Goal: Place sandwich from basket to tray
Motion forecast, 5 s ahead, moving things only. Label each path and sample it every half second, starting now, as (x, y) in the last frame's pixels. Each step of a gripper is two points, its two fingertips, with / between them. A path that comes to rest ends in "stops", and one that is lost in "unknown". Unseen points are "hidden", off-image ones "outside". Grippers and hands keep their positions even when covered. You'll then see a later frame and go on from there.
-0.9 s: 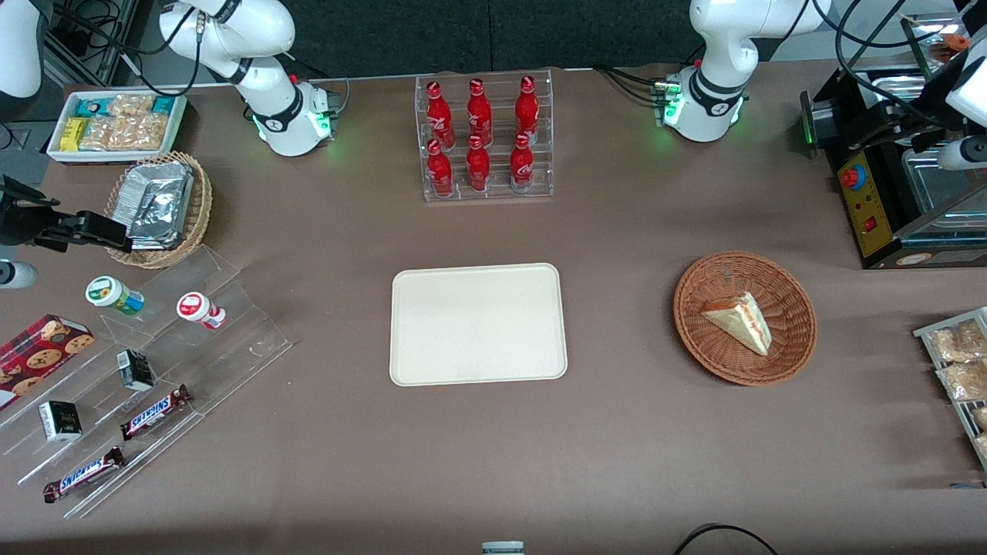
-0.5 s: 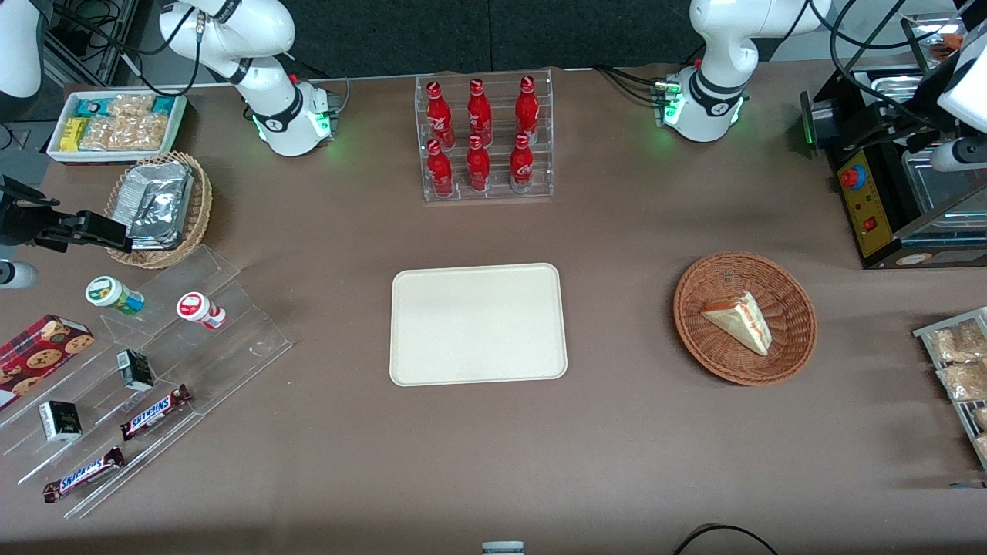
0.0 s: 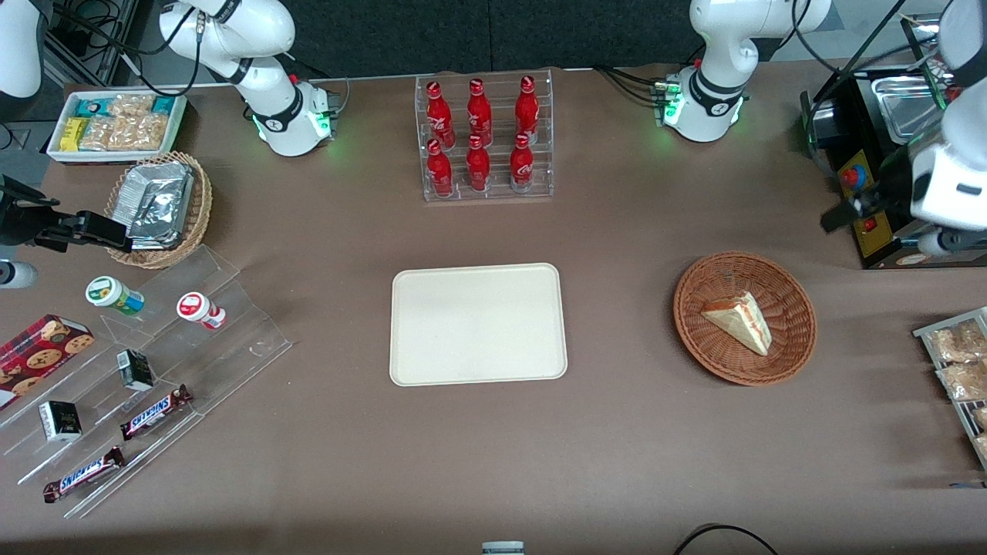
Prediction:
triangular sandwich: (742, 321) (742, 321) (742, 321) (742, 321) (742, 321) (742, 321) (742, 321) (742, 321) (745, 319) (761, 308) (705, 297)
gripper: (828, 224)/(882, 199) (793, 285)/(818, 247) (767, 306)/(782, 268) (757, 316)/(771, 279) (747, 322)/(761, 285) (739, 321)/(754, 285) (734, 322)/(749, 287) (731, 320)/(742, 295) (734, 312)/(739, 303) (755, 290)/(759, 284) (691, 268)/(698, 263)

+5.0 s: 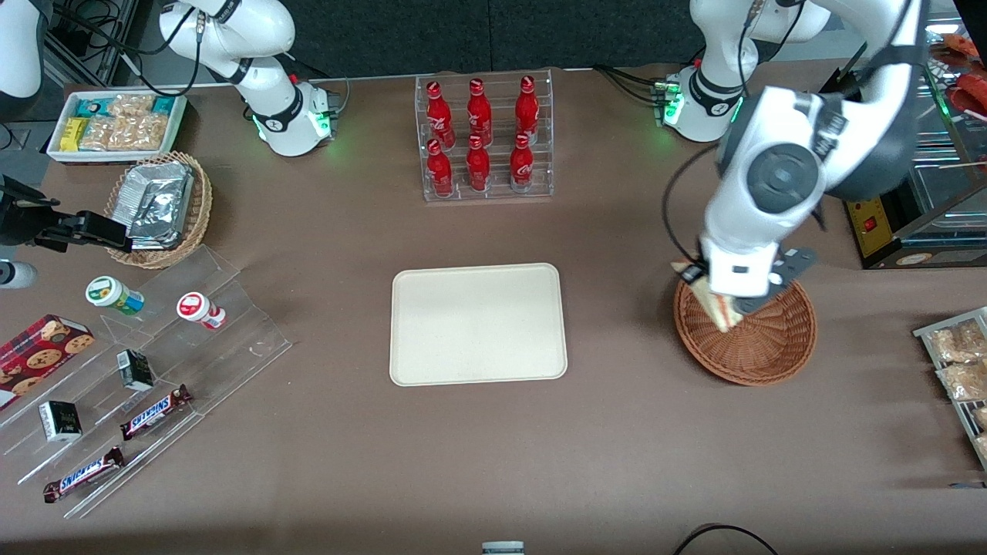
triangular sandwich: (714, 296) (615, 306) (533, 318) (502, 335) (492, 333) stops
gripper: (699, 270)/(706, 265) (602, 262)/(610, 259) (524, 292)/(531, 290) (498, 312)/(504, 311) (490, 311)/(496, 310) (483, 310)/(507, 306) (483, 307)/(527, 295) (589, 293)/(639, 270) (693, 269)/(747, 247) (768, 212)/(829, 201) (820, 197)/(883, 192)

